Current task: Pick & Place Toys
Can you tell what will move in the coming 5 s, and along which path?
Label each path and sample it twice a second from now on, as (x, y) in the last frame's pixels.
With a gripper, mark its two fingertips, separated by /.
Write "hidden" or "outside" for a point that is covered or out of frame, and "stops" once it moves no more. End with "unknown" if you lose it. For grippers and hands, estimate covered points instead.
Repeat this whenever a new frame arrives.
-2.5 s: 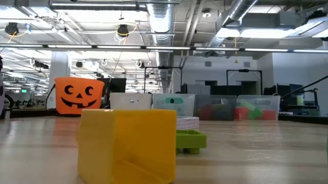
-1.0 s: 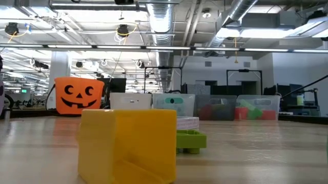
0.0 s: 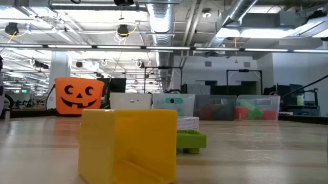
blue toy block: hidden hidden (230, 18) (246, 49) (249, 69) (253, 85) (260, 99) (262, 105) stops
robot's right gripper: outside outside (227, 16)/(232, 16) (248, 42)/(254, 41) (247, 77)/(253, 76) (243, 76)/(252, 76) (241, 76)/(251, 76) (240, 76)/(250, 76) (240, 76)/(250, 76) (238, 76)/(248, 76) (224, 65)/(231, 69)

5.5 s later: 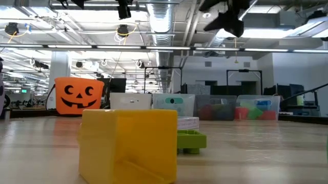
lime green toy block: (178, 142) (178, 142) (178, 142) (178, 142) (178, 142) (178, 142) (178, 142) (176, 141) (166, 137) (156, 132) (155, 132)
yellow toy block: (127, 147) (127, 147) (127, 147) (127, 147) (127, 147) (127, 147) (127, 147) (127, 146) (124, 146) (122, 145) (106, 146)
robot's left gripper: outside outside outside outside outside outside (154, 23)/outside (166, 92)/(162, 62) (181, 125)/(182, 106) (203, 140)/(214, 127) (200, 143)/(209, 132)
robot's right gripper: (199, 13)/(204, 31) (200, 4)/(207, 31) outside outside outside outside outside outside outside outside outside

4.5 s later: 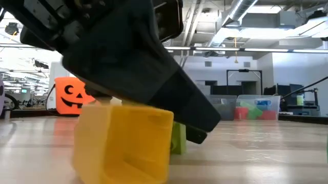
lime green toy block: (156, 132) (155, 132) (154, 132) (153, 131) (155, 114) (165, 45) hidden (205, 25) (208, 59) (213, 102) (218, 109)
yellow toy block: (122, 145) (106, 146) (90, 146) (75, 147) (67, 147) stops
robot's left gripper: (203, 140)/(214, 127) (200, 143)/(209, 132) (185, 159)/(181, 159) (171, 172)/outside (167, 175)/outside (194, 27)/(194, 23) outside (211, 17)/(212, 15) (210, 55)/(211, 53) (209, 69)/(213, 64) (223, 44)/(225, 27)

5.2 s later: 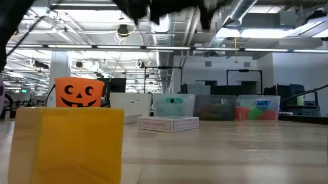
yellow toy block: (67, 147) (67, 147) (67, 147) (67, 147) (67, 147) (67, 147) (67, 147) (68, 147) (73, 147) (77, 147) (87, 121)
robot's left gripper: outside outside outside outside outside (142, 14)/outside (127, 79)/outside (125, 103)/outside (116, 151)/outside (120, 154)/(17, 171) (90, 163)/(31, 160)

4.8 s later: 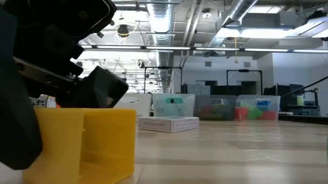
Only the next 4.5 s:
yellow toy block: (79, 147) (100, 82) (162, 32) hidden hidden hidden hidden hidden hidden hidden
robot's left gripper: (102, 160)/(14, 168) (105, 128)/(68, 98) (176, 54)/(172, 17) outside outside outside outside outside outside outside

